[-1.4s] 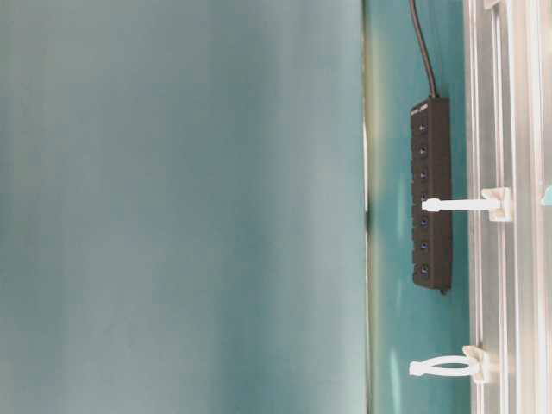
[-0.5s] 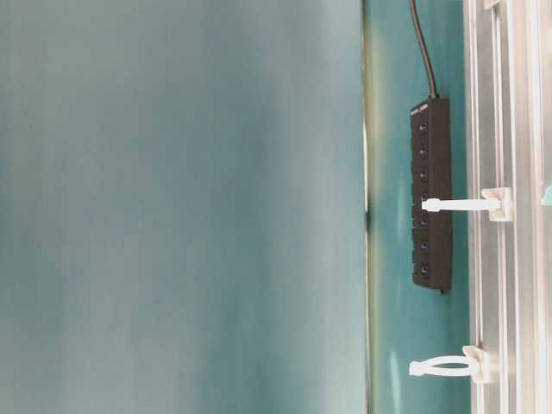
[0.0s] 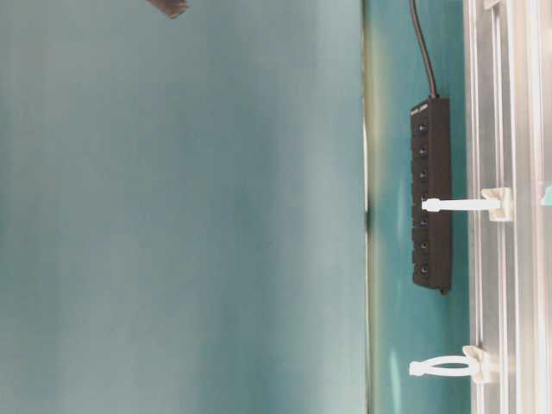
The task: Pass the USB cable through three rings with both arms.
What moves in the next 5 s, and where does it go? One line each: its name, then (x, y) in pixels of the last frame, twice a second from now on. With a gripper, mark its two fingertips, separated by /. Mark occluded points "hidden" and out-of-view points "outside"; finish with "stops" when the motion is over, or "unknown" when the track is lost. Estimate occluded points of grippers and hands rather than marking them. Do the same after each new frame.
right gripper: outside outside outside (466, 44)/(414, 78) (535, 70)/(482, 99) (550, 65)/(533, 92) (550, 54)/(542, 82) (550, 43)/(550, 72) (550, 46)/(550, 71) (550, 60)/(550, 74) (550, 69)/(550, 74)

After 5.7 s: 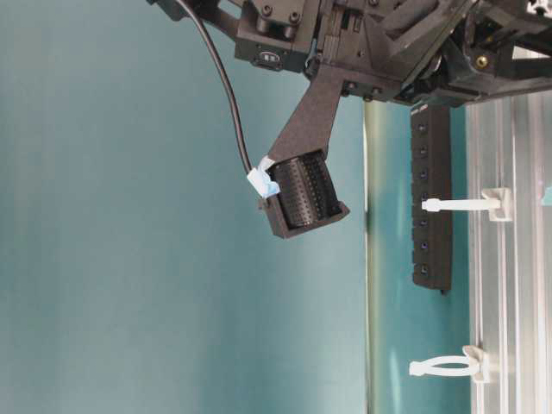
black USB cable: hidden hidden hidden (354, 104) (306, 37) hidden hidden hidden hidden hidden hidden
right gripper: (550, 73)/(550, 75) (550, 75)/(550, 77) (480, 74)/(478, 75) (381, 71)/(376, 72) outside outside outside outside outside outside outside
left gripper: outside outside outside outside outside outside outside (131, 362)/(121, 358) (142, 344)/(132, 340) (145, 340)/(135, 336) (146, 340)/(135, 336)

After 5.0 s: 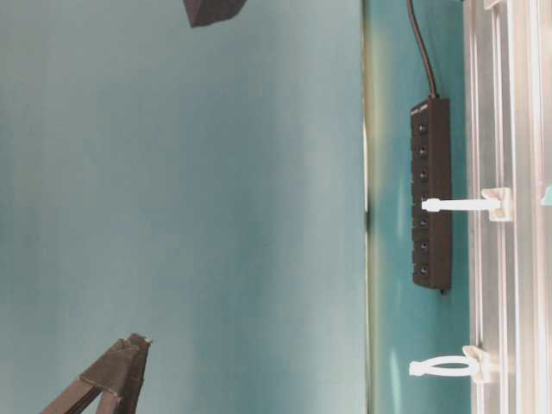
left gripper: (146, 340)/(135, 336) (203, 299)/(194, 295) (260, 258)/(252, 255) (326, 188)/(318, 185) (394, 112)/(386, 109) (462, 35)/(455, 34) (474, 24)/(458, 26) (481, 18)/(461, 21) (480, 23)/(463, 25) (477, 26)/(467, 28) (480, 28)/(472, 29)

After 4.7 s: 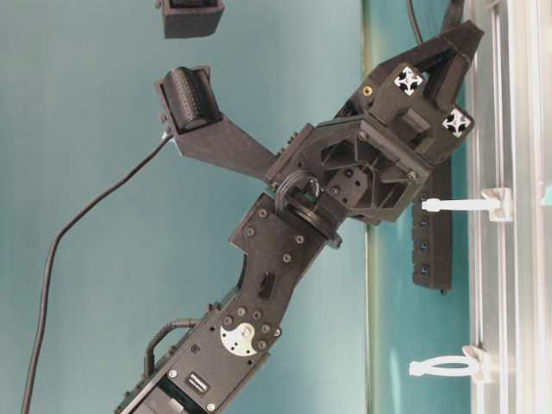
black USB cable: (451, 28) (456, 29) (461, 40) (441, 52) (420, 65) (416, 68) (415, 69) (414, 71) (413, 73) (421, 78) (433, 85)
right gripper: outside outside outside outside (451, 39)/(400, 59) (456, 44)/(405, 63) (461, 49)/(414, 67) (448, 60)/(428, 68) (440, 67)/(434, 71) (447, 74)/(440, 77) (458, 83)/(451, 86)
left gripper: (477, 26)/(469, 28) (482, 30)/(474, 31) (486, 53)/(478, 52) (457, 78)/(449, 77) (427, 103)/(420, 102) (420, 109)/(413, 107) (417, 110)/(411, 107) (423, 115)/(416, 112) (429, 121)/(420, 119) (407, 161)/(395, 157) (367, 225)/(353, 219)

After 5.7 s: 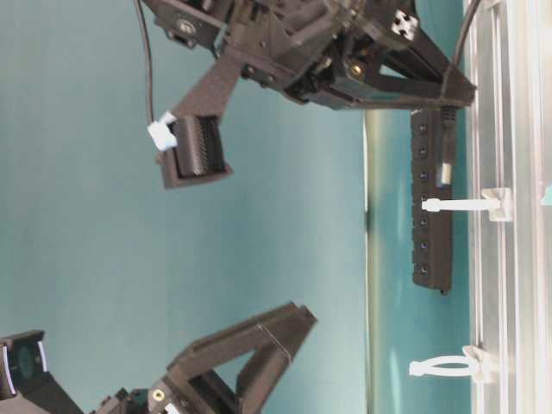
black USB cable: (451, 95) (469, 104) (471, 118) (470, 127) (470, 132) (470, 136) (470, 136) (472, 136) (471, 136) (470, 136) (468, 144)
right gripper: (474, 96)/(467, 98) (491, 115)/(484, 117) (495, 140)/(487, 142) (493, 160)/(485, 162) (491, 170)/(483, 171) (490, 179)/(482, 180) (490, 181)/(482, 182) (491, 180)/(483, 181) (492, 178)/(484, 180) (494, 172)/(475, 176) (520, 153)/(456, 160)
left gripper: (312, 314)/(295, 304) (319, 321)/(300, 311) (321, 323)/(301, 313) (338, 320)/(315, 310) (377, 302)/(348, 294) (422, 282)/(387, 276) (472, 259)/(431, 256) (481, 241)/(442, 244) (474, 235)/(458, 234) (472, 237)/(464, 233) (470, 252)/(461, 248)

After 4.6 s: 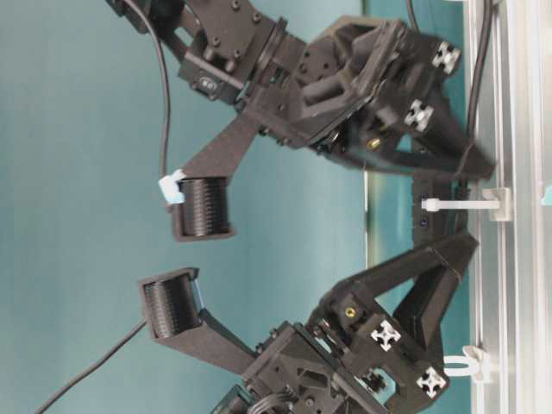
black USB cable: (470, 136) (468, 147) (463, 161) (458, 172) (461, 177) (461, 177) (460, 178) (459, 180) (459, 184) (461, 190) (471, 184)
right gripper: (494, 171)/(473, 175) (512, 157)/(450, 163) (478, 183)/(422, 183) (448, 224)/(400, 216) (431, 262)/(390, 248) (441, 270)/(411, 260) (431, 273)/(417, 270) (422, 279)/(415, 279) (418, 284)/(411, 284) (414, 286)/(408, 286) (450, 278)/(444, 278)
left gripper: (473, 237)/(464, 234) (467, 259)/(459, 255) (448, 286)/(440, 282) (418, 306)/(410, 300) (395, 319)/(386, 312) (394, 319)/(386, 312) (393, 319)/(385, 312) (392, 322)/(371, 311) (348, 356)/(323, 346) (271, 412)/(258, 406) outside

